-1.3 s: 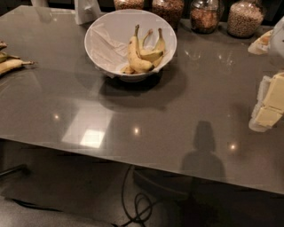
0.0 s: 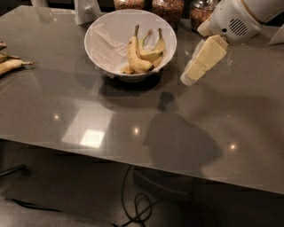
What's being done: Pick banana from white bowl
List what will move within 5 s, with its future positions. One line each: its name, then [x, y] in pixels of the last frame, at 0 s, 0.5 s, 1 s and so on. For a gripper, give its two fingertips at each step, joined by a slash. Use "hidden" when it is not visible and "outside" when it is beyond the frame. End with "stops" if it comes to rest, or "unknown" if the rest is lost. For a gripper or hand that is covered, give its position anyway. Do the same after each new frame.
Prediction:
robot gripper: [185, 82]/[198, 32] [179, 81]/[195, 31] [153, 70]/[177, 26] [138, 59]/[169, 24] [122, 59]/[155, 27] [108, 65]/[138, 33] [103, 67]/[129, 39] [103, 67]/[126, 41] [114, 61]/[134, 38] [122, 58]/[141, 37] [127, 59]/[145, 40]

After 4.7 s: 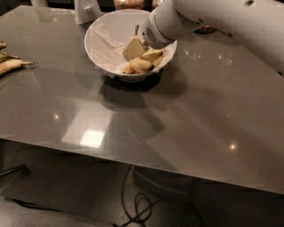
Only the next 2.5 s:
robot gripper: [125, 57]/[144, 37] [128, 61]/[145, 42] [127, 65]/[144, 46] [126, 68]/[142, 50] [127, 71]/[142, 52] [133, 71]/[143, 56]

